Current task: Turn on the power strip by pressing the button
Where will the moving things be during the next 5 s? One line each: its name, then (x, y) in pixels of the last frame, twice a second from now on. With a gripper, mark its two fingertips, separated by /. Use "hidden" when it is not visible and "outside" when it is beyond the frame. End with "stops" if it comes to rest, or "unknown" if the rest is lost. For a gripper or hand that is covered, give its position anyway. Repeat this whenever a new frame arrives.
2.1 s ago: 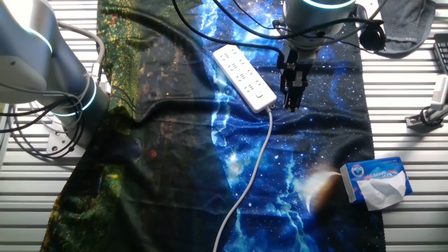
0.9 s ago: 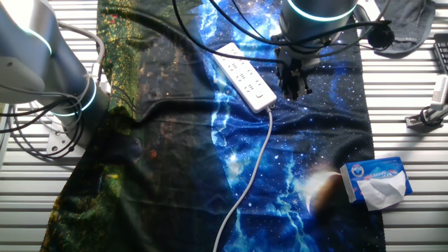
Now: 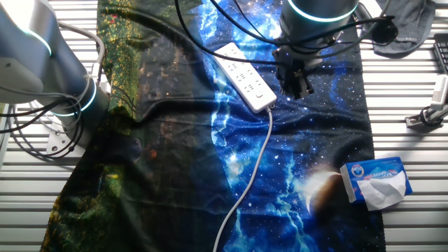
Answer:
gripper: (285, 91)/(285, 91) (281, 90)/(287, 98) (277, 83)/(292, 103) (276, 73)/(296, 107) (277, 72)/(297, 106) (276, 75)/(296, 107) (271, 83)/(290, 114) (268, 86)/(287, 116) (264, 91)/(283, 119) (263, 91)/(282, 119) (264, 95)/(279, 117)

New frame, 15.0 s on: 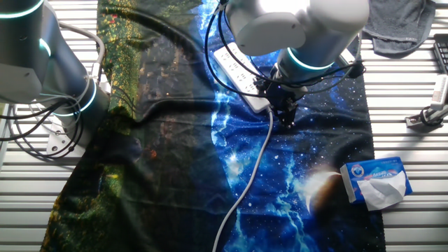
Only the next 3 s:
gripper: (260, 96)/(279, 123) (259, 94)/(279, 122) (259, 93)/(279, 120) (256, 90)/(277, 118) (258, 90)/(274, 112) (262, 96)/(268, 105) (264, 95)/(264, 95)

